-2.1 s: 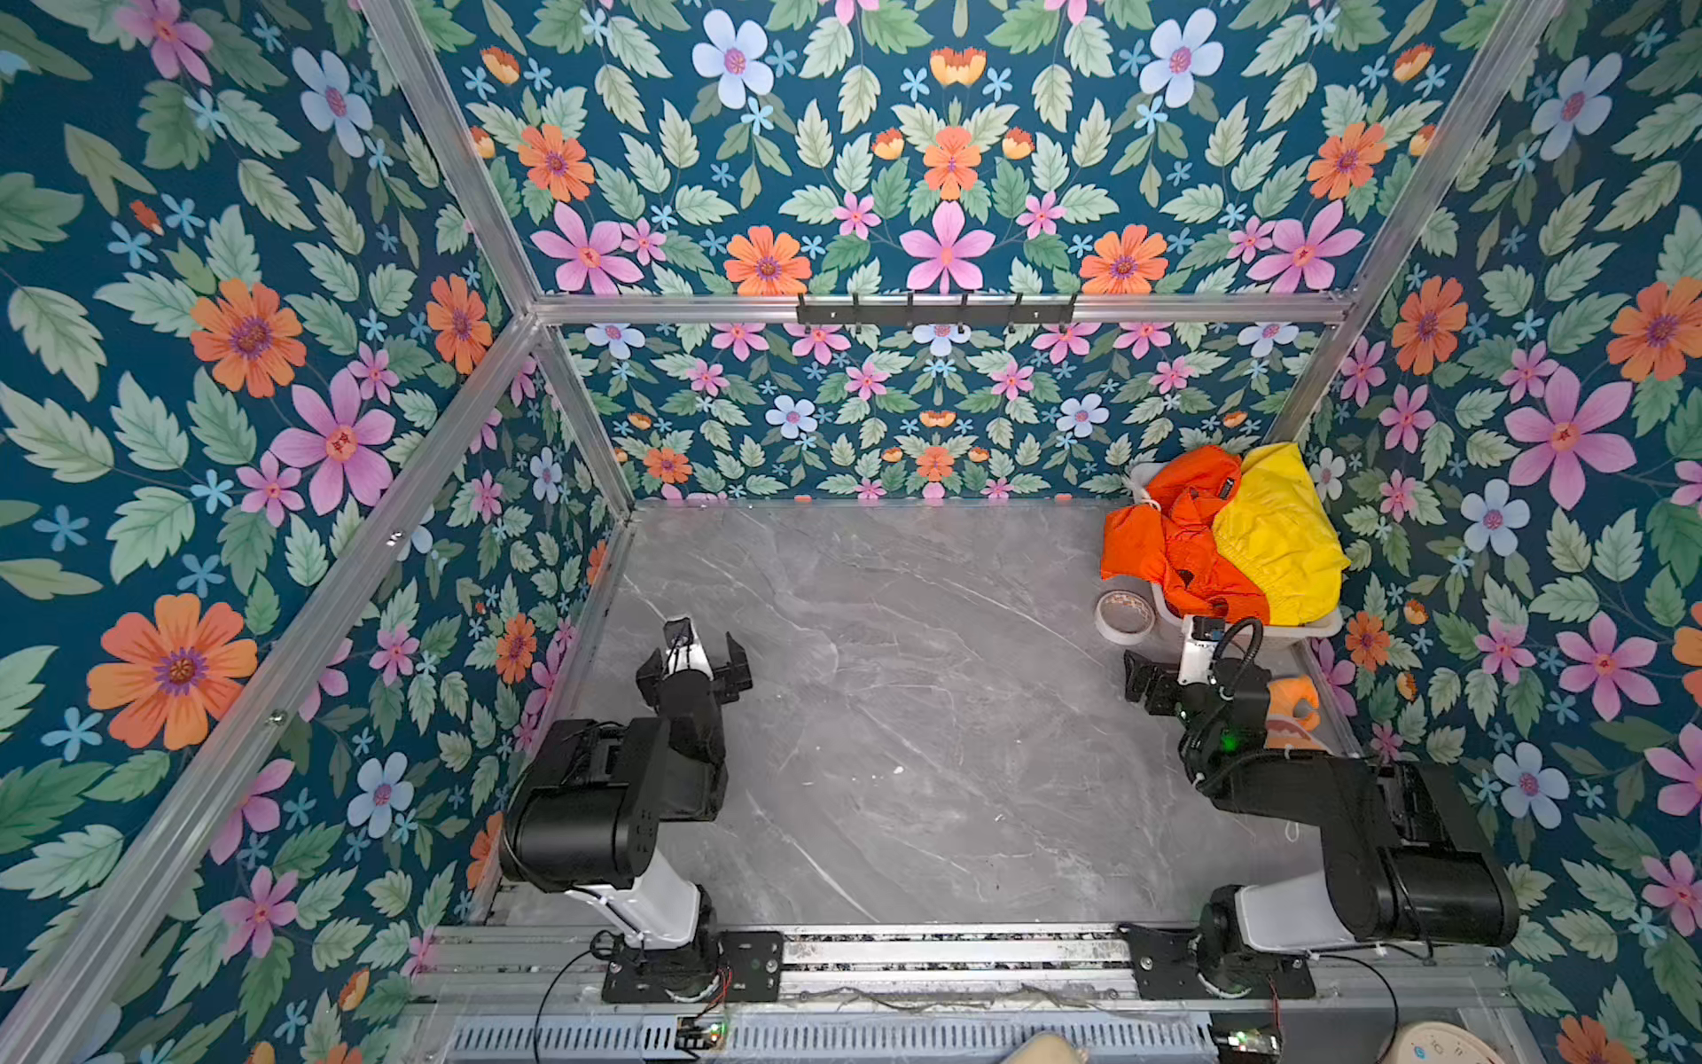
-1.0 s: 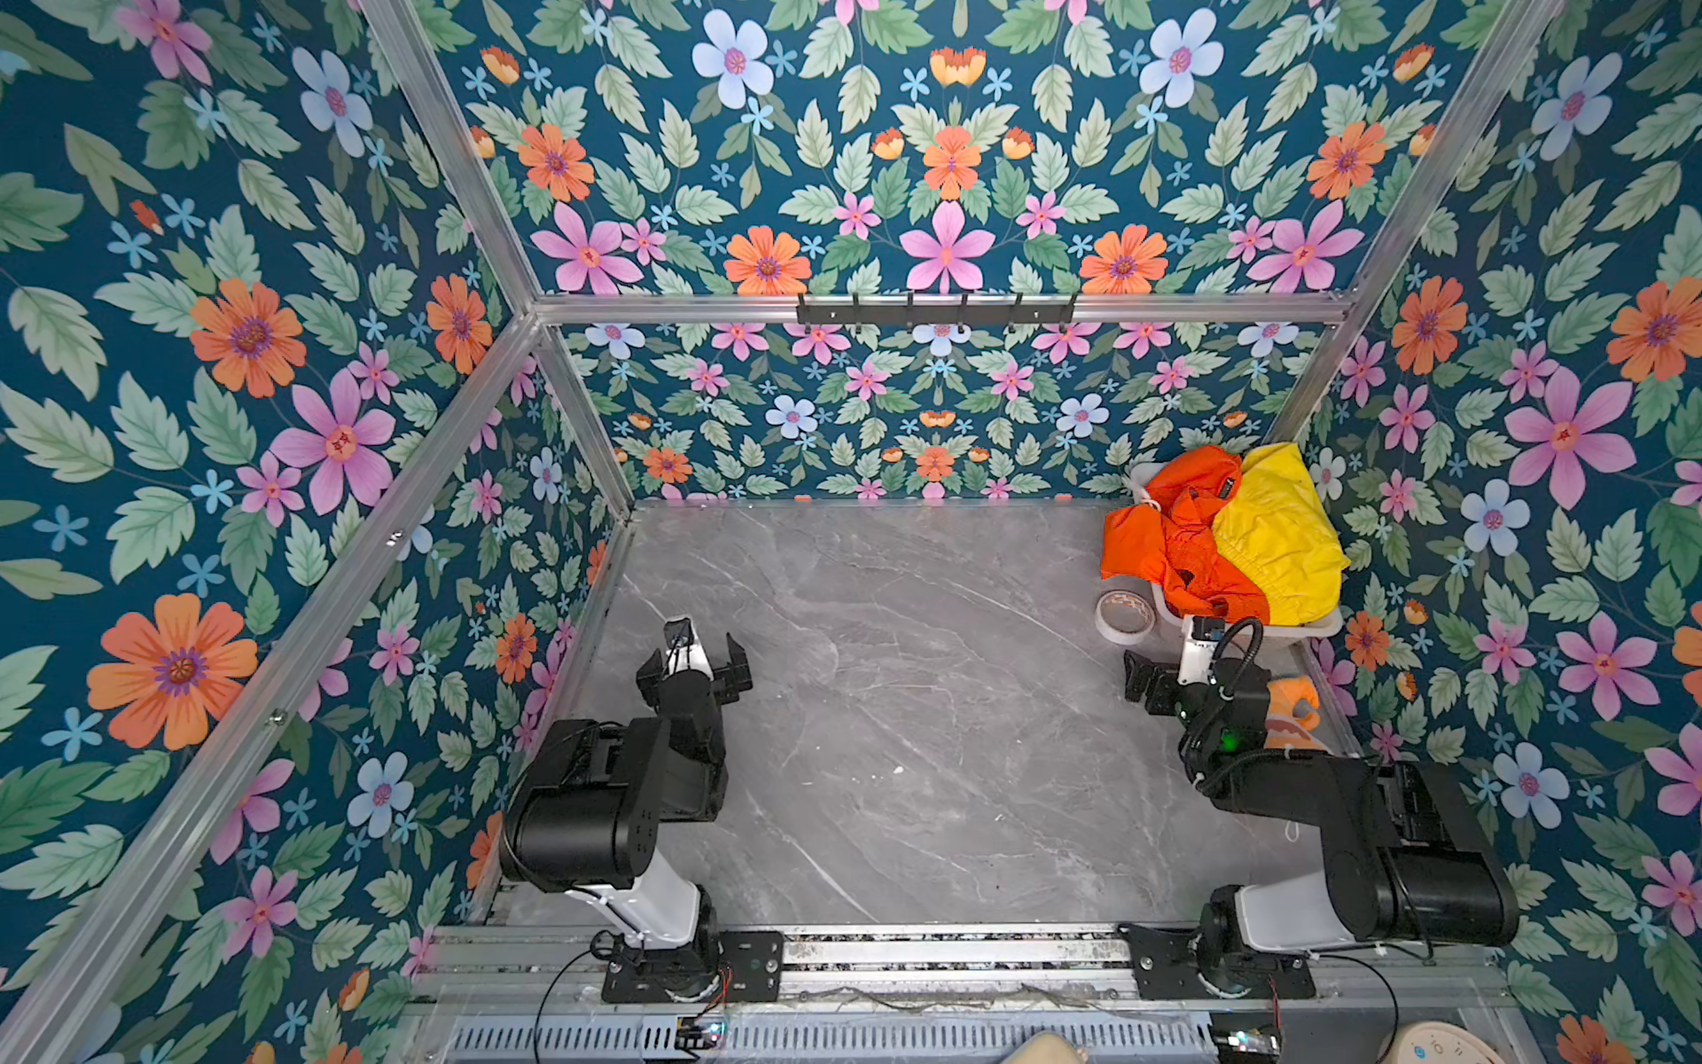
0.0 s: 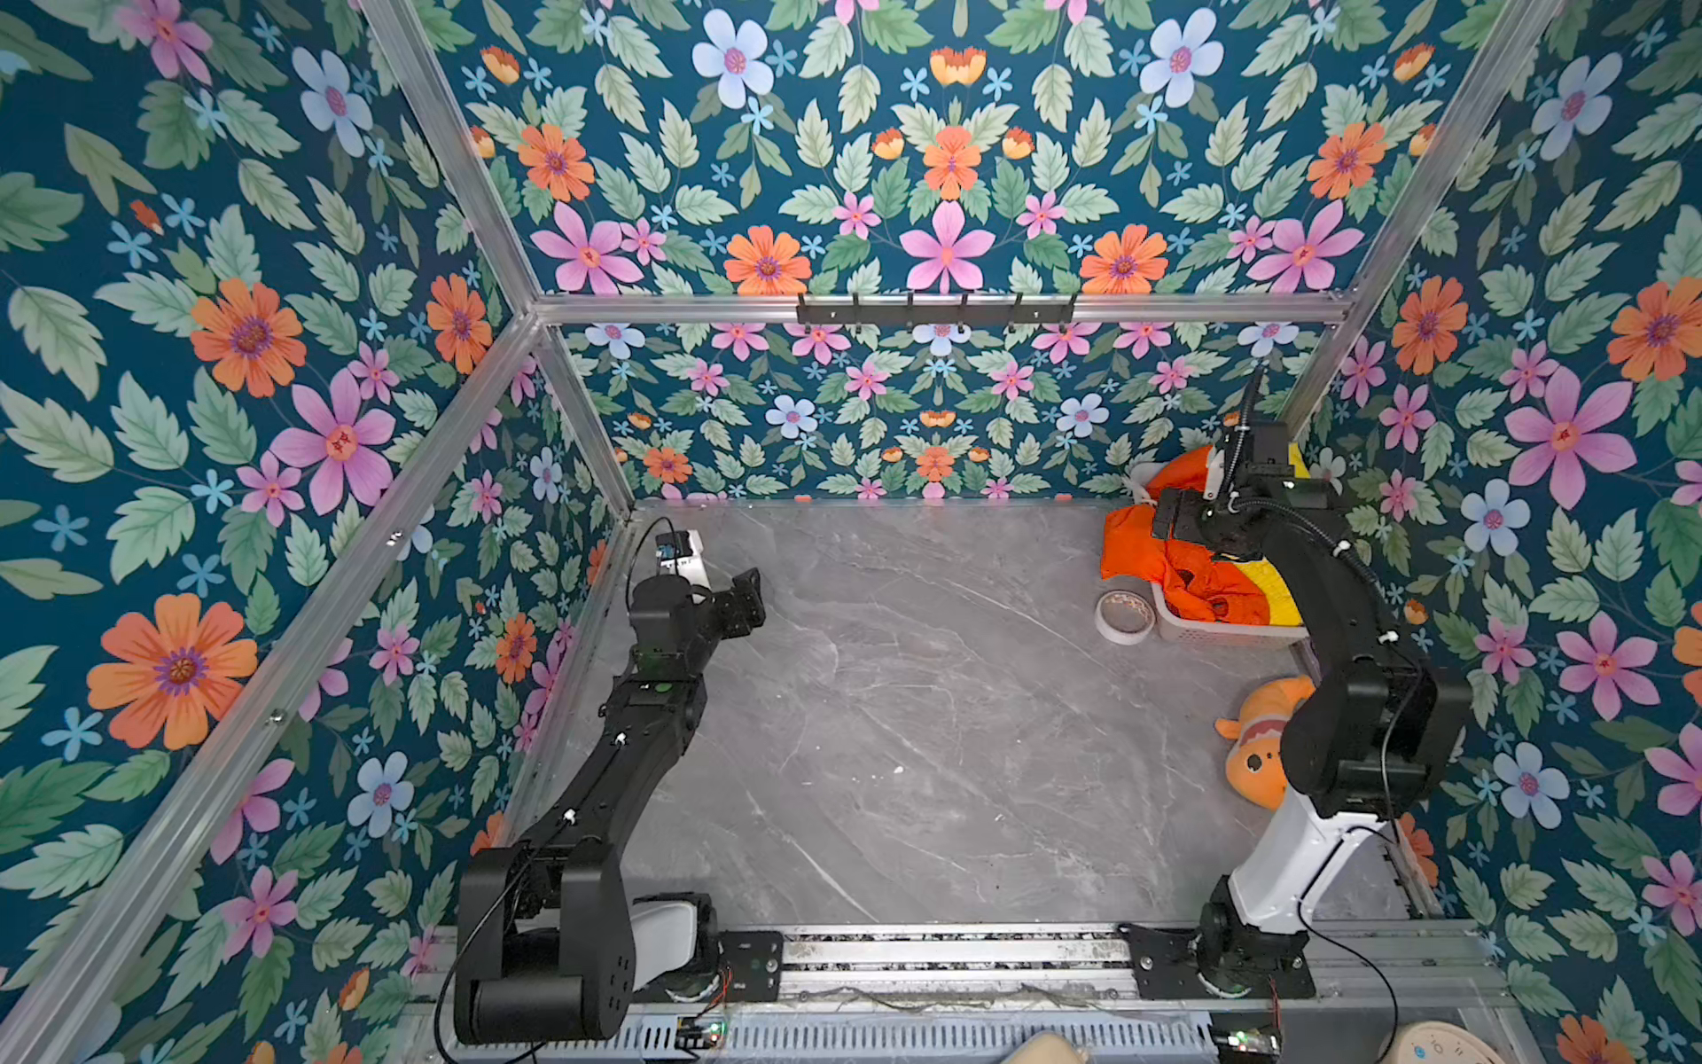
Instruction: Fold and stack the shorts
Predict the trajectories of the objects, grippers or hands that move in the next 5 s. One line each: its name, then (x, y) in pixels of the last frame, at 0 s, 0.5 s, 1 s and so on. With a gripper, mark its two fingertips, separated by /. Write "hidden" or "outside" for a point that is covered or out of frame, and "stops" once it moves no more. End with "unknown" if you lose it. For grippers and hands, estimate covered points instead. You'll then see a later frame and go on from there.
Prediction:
orange shorts: (1183, 540) (1183, 542) (1181, 532) (1186, 479) (1143, 455) (997, 593) (931, 696) (939, 702) (939, 702) (942, 701) (959, 697)
robot's left gripper: (705, 582)/(754, 572) (708, 590)/(756, 579) (704, 587)/(752, 576) (699, 580)/(748, 570) (707, 555)/(757, 552) (717, 565)/(768, 568) (729, 596)/(777, 597) (817, 645)/(857, 656) (849, 682)/(896, 696) (827, 713)/(875, 723) (849, 687)/(850, 687)
robot's right gripper: (1158, 521)/(1223, 536) (1158, 536)/(1210, 554) (1193, 531)/(1195, 532) (1228, 437)/(1230, 438) (1202, 378)/(1205, 379) (1014, 568)/(1016, 567) (998, 601)/(1048, 604) (1037, 715)/(1082, 724) (1041, 697)/(1076, 727) (1032, 720)/(1061, 743) (1052, 660)/(1054, 660)

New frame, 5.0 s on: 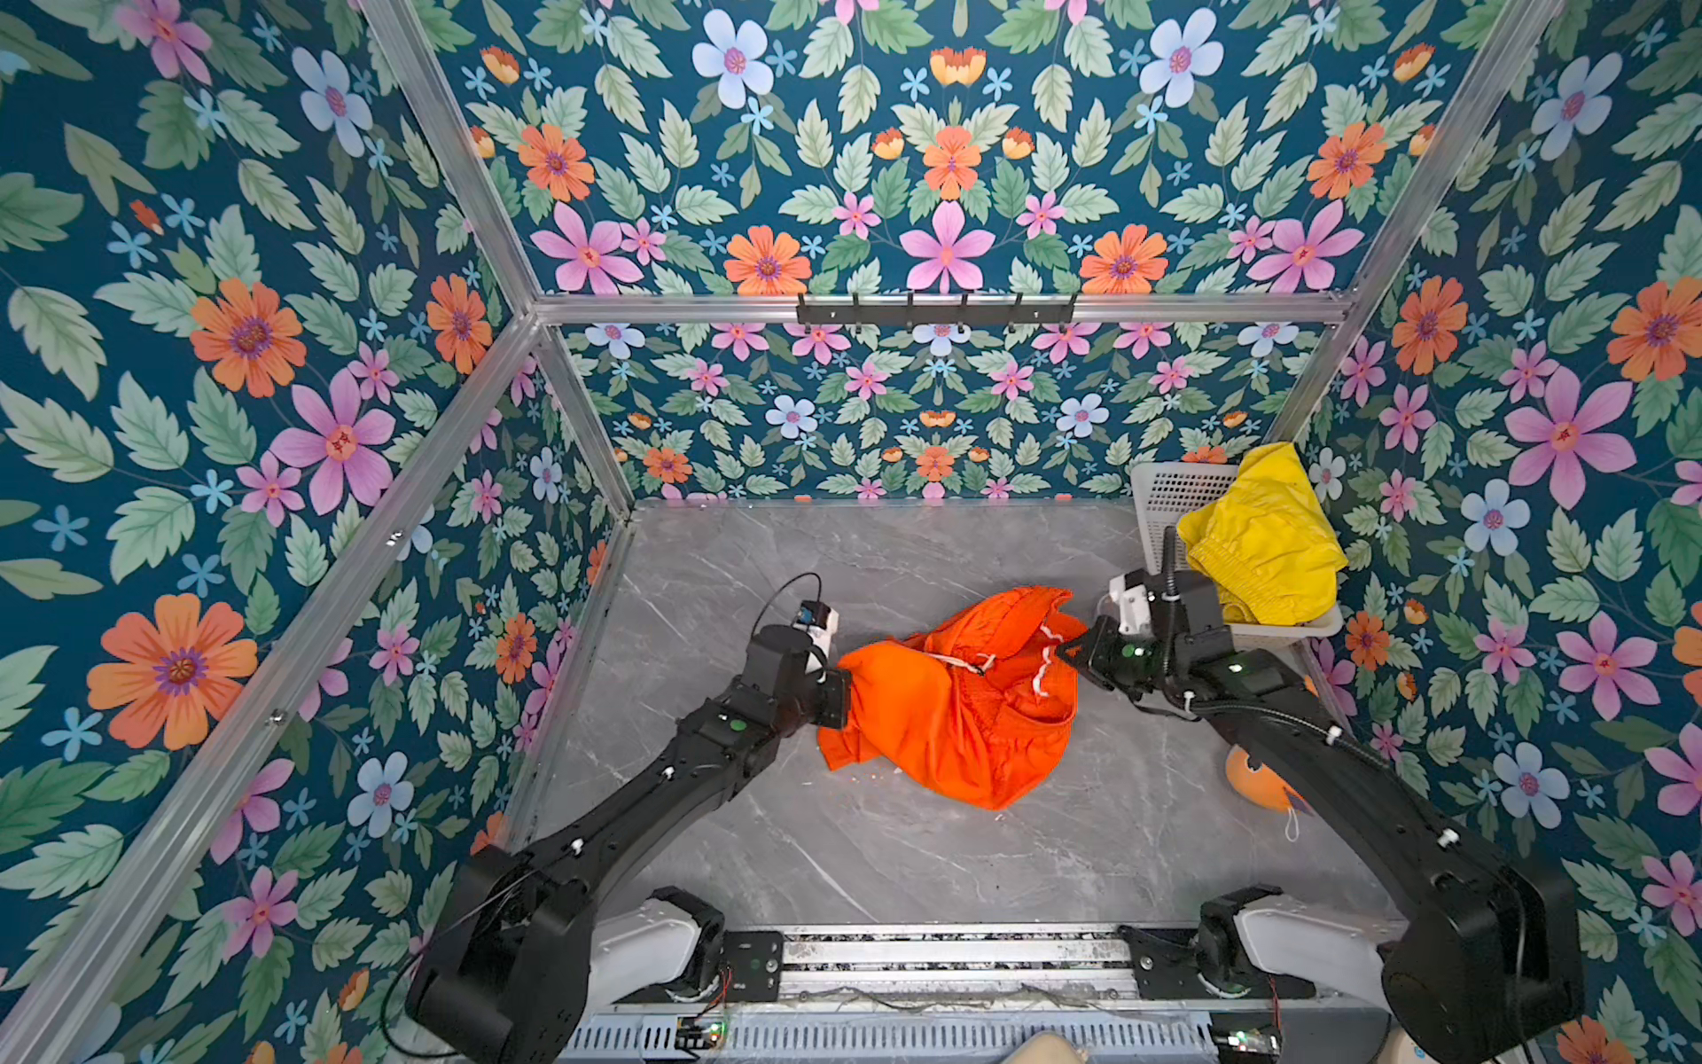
orange shorts: (960, 697) (907, 601) (878, 508) (876, 560) (881, 639) (891, 669) (908, 644) (927, 636) (921, 657) (913, 668) (907, 676)
robot's left gripper: (844, 676)/(845, 676) (719, 552)/(719, 552) (674, 441)/(674, 441) (718, 613)/(743, 613) (726, 646)/(767, 644) (740, 662)/(778, 659) (738, 653)/(778, 651) (793, 609)/(828, 622) (889, 613)/(922, 645) (939, 622)/(940, 623) (945, 641)/(945, 641)
robot's right gripper: (1057, 649)/(1058, 650) (1059, 490)/(1060, 491) (1054, 377)/(1055, 377) (1045, 586)/(1056, 592) (1016, 680)/(1056, 682) (959, 702)/(987, 708) (962, 620)/(963, 620) (993, 527)/(994, 527) (966, 575)/(967, 575) (977, 606)/(984, 602) (998, 681)/(1012, 654)

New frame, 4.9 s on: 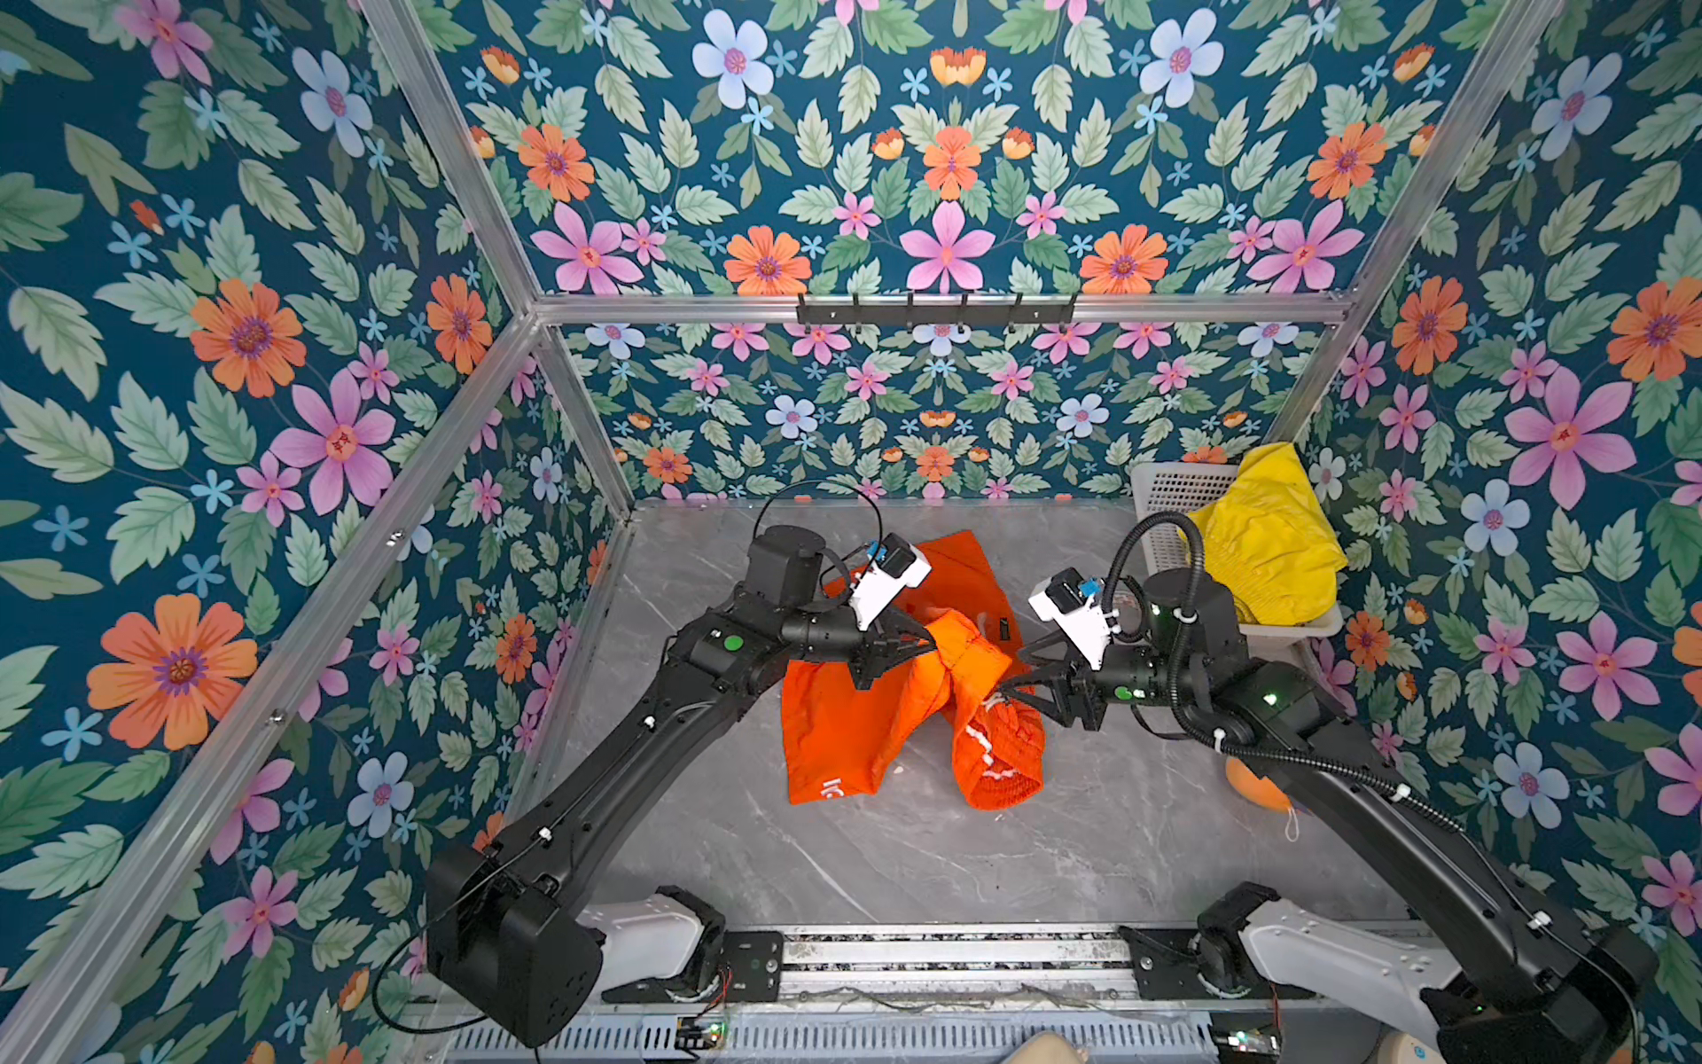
orange shorts: (907, 676) (907, 676) (907, 675) (920, 668) (987, 645) (1005, 622) (1002, 620) (1000, 620) (1000, 622) (996, 608) (983, 593)
robot's left gripper: (943, 640)/(943, 640) (946, 637)/(946, 637) (946, 633)/(946, 633) (930, 616)/(940, 627) (853, 624)/(882, 641) (851, 689)/(876, 708) (899, 726)/(923, 748) (903, 732)/(928, 749) (907, 732)/(930, 744) (896, 675)/(896, 675) (721, 540)/(721, 540)
robot's right gripper: (1000, 685)/(1014, 656) (996, 734)/(1009, 706) (950, 715)/(970, 689) (973, 664)/(974, 663) (1038, 509)/(1039, 508) (1039, 488)/(1040, 488) (1029, 483)/(1030, 483) (1029, 484)/(1030, 484) (1024, 487)/(1025, 487) (1068, 491)/(1069, 492) (1151, 507)/(1152, 507)

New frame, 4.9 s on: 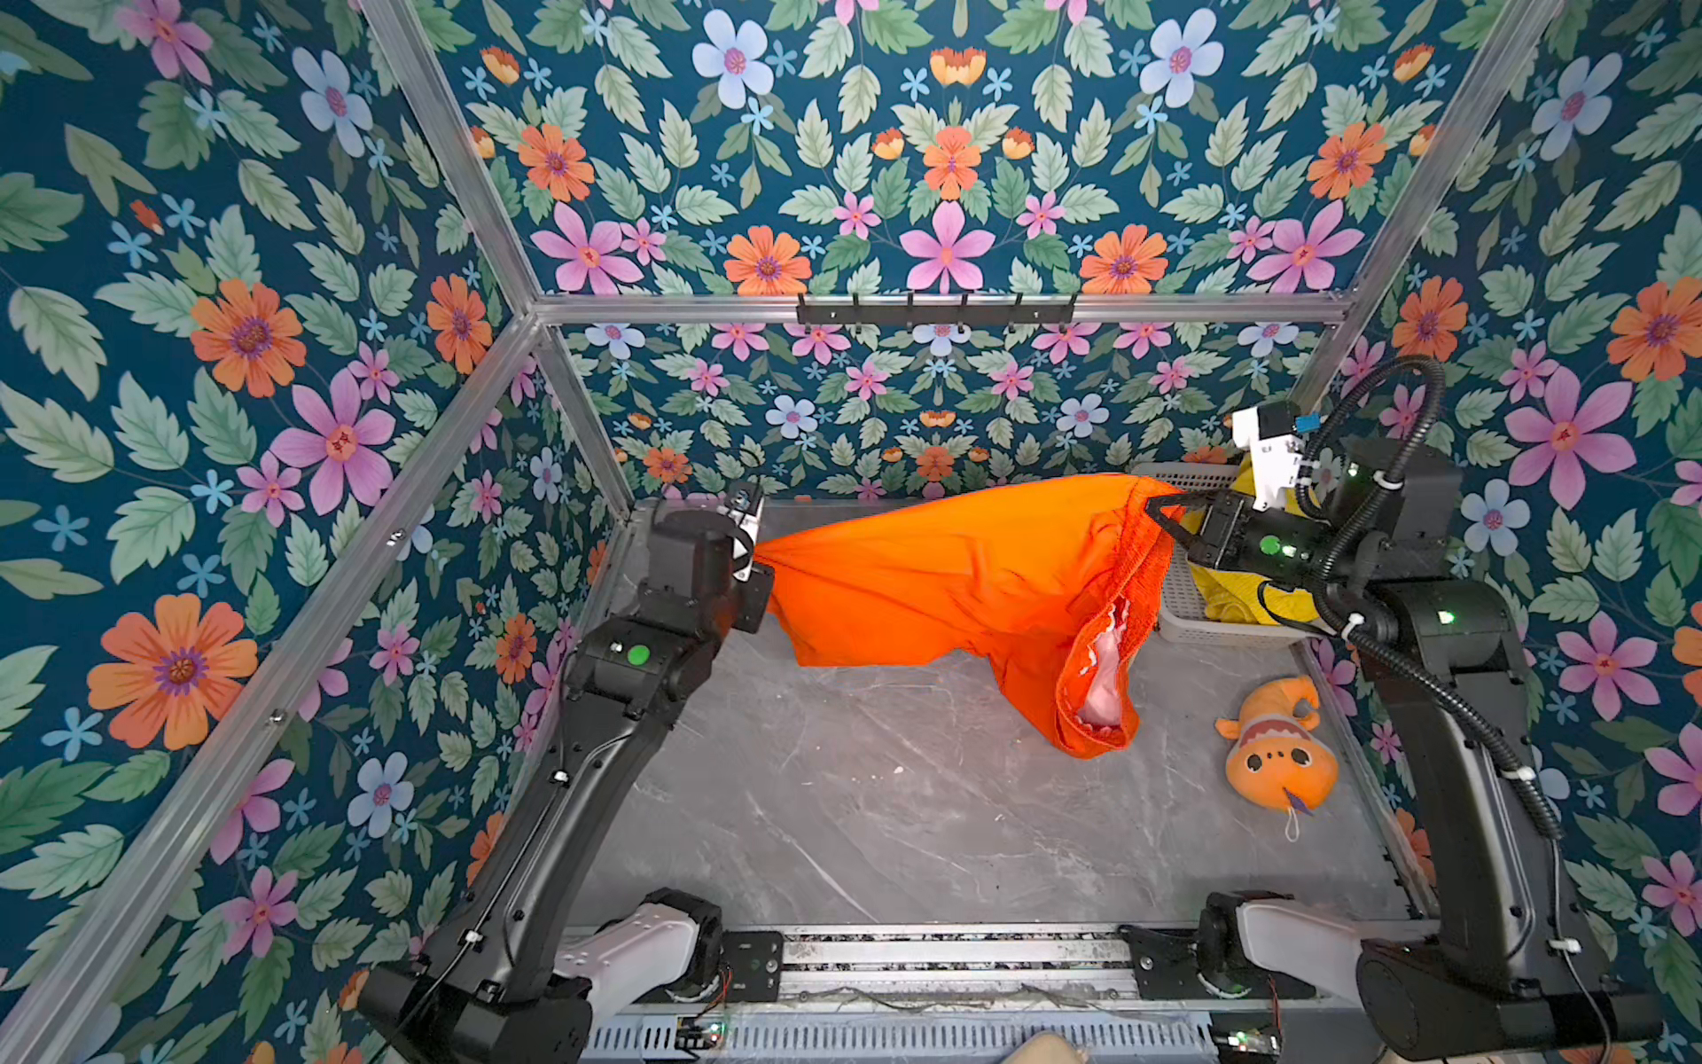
orange shorts: (989, 588) (942, 628) (910, 604) (880, 462) (935, 626) (928, 696) (918, 723) (912, 742) (912, 742) (910, 739) (902, 728)
robot's left gripper: (740, 559)/(740, 559) (629, 494)/(629, 494) (659, 430)/(659, 430) (650, 415)/(650, 415) (719, 645)/(719, 645) (679, 683)/(679, 683) (668, 654)/(703, 686) (765, 642)/(799, 653) (776, 620)/(808, 618) (840, 607)/(865, 605) (854, 618)/(876, 615)
robot's right gripper: (1150, 501)/(1151, 501) (1189, 586)/(1189, 585) (1099, 469)/(1099, 469) (1084, 429)/(1085, 429) (1038, 700)/(1038, 700) (1032, 799)/(1032, 799) (1051, 785)/(1073, 799) (1063, 770)/(1097, 791) (1020, 695)/(1049, 707) (1026, 665)/(1059, 679) (1070, 745)/(1102, 769)

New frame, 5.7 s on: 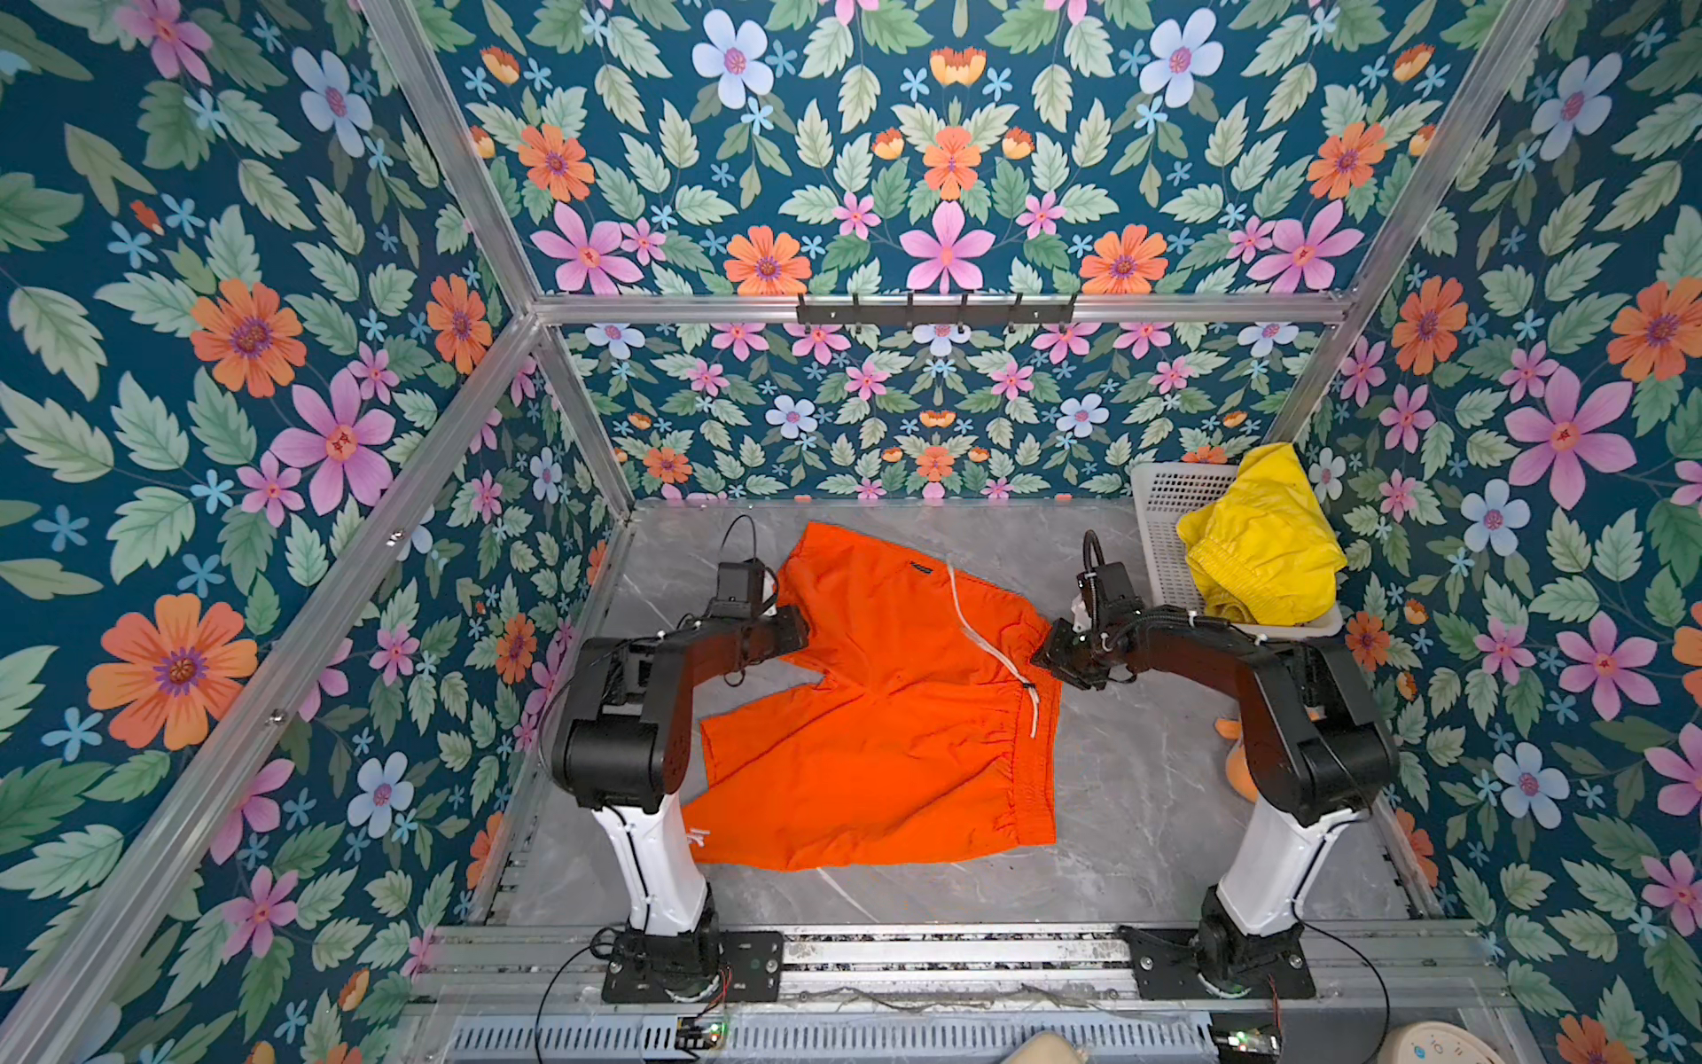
orange shorts: (891, 713) (886, 713) (888, 713) (888, 711) (898, 685) (904, 668) (904, 668) (903, 668) (890, 671) (886, 679) (894, 689)
robot's left gripper: (778, 636)/(804, 628) (716, 637)/(743, 623) (735, 651)/(756, 636) (746, 644)/(749, 642) (738, 596)/(741, 595) (730, 669)/(747, 658) (744, 710)/(759, 699) (751, 702)/(757, 697) (726, 614)/(726, 614) (697, 639)/(721, 629) (715, 686)/(740, 672)
robot's right gripper: (1035, 661)/(1053, 672) (1026, 622)/(1052, 631) (987, 671)/(1013, 678) (989, 678)/(1013, 686) (1001, 638)/(1022, 649) (970, 647)/(996, 653) (977, 696)/(1002, 702) (981, 712)/(1006, 717) (990, 717)/(1014, 722) (989, 714)/(1015, 719) (1060, 716)/(1096, 735)

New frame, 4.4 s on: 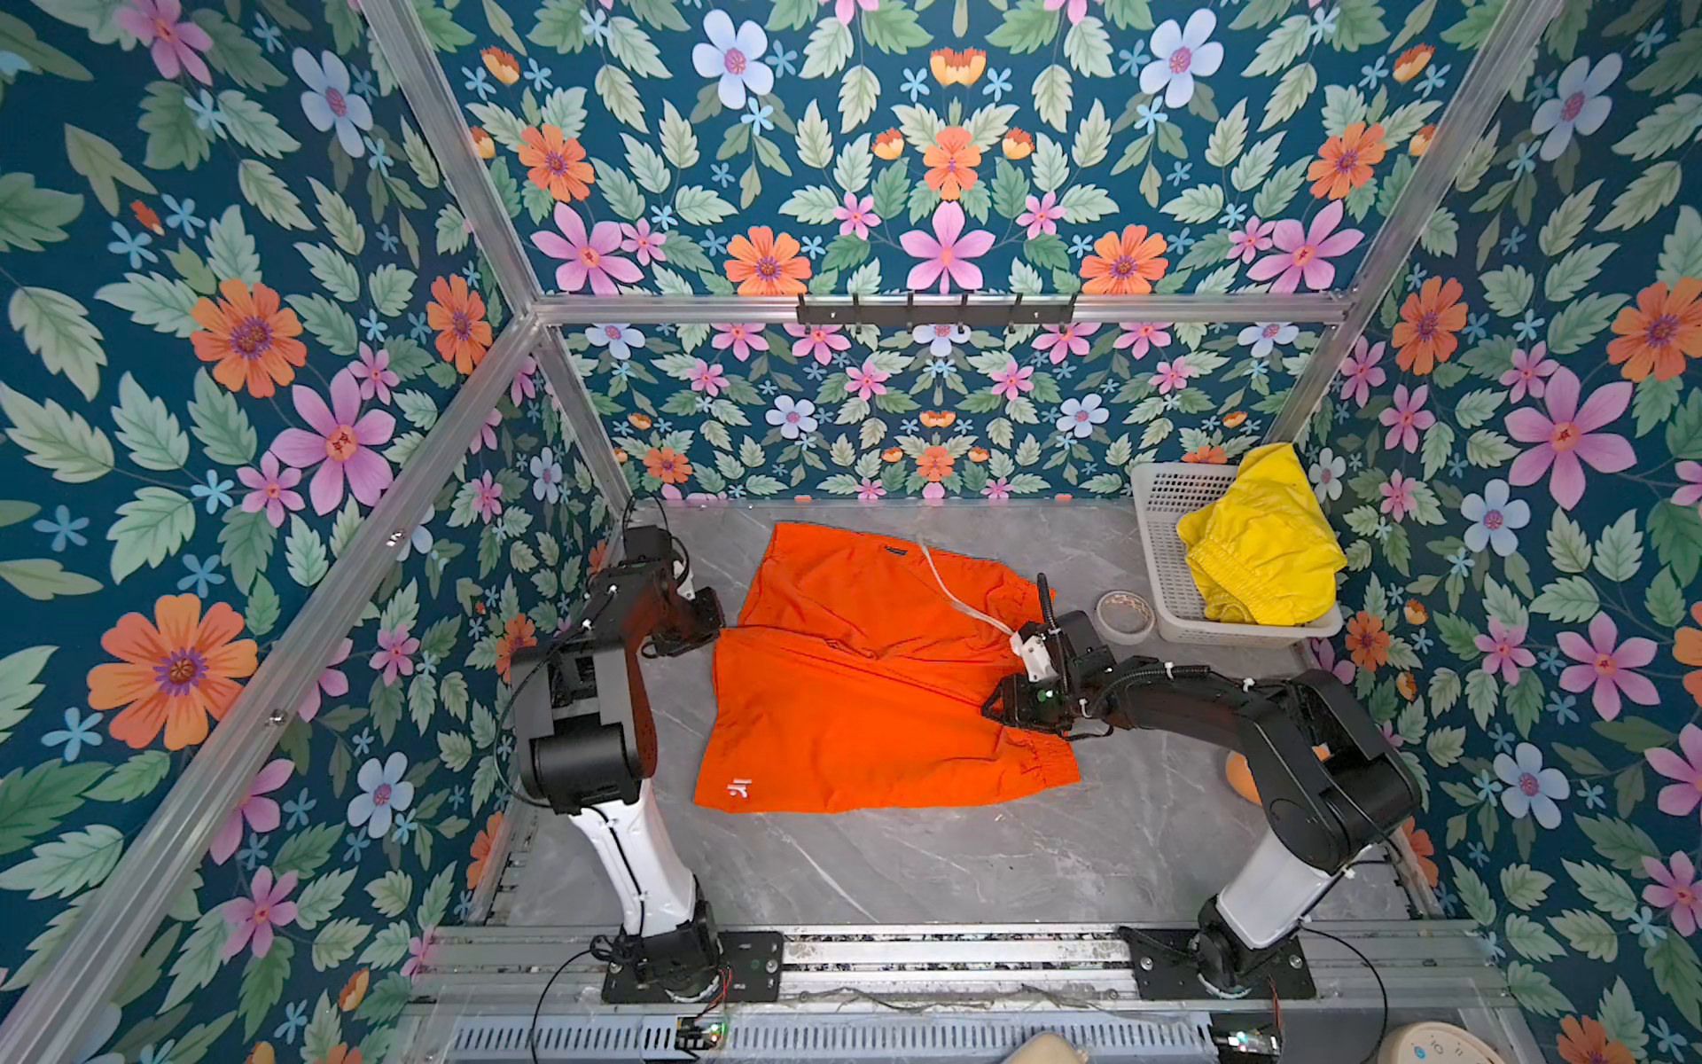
orange shorts: (883, 676) (894, 689) (894, 689) (895, 681) (901, 653) (899, 649) (899, 649) (899, 650) (906, 665) (921, 673) (896, 660)
robot's left gripper: (712, 634)/(716, 632) (698, 657)/(724, 643) (744, 759)/(765, 742) (747, 750)/(767, 733) (754, 681)/(773, 667) (711, 731)/(735, 710) (716, 762)/(732, 743) (718, 755)/(728, 744) (704, 724)/(704, 724) (654, 694)/(654, 694) (669, 594)/(669, 594)
robot's right gripper: (986, 715)/(1010, 720) (1043, 692)/(1077, 707) (1068, 769)/(1103, 799) (1063, 767)/(1080, 785) (1065, 755)/(1066, 756) (1059, 739)/(1060, 740) (1062, 740)/(1063, 741) (1063, 740)/(1064, 742) (1067, 765)/(1068, 766) (1082, 791)/(1084, 792) (1073, 747)/(1075, 748)

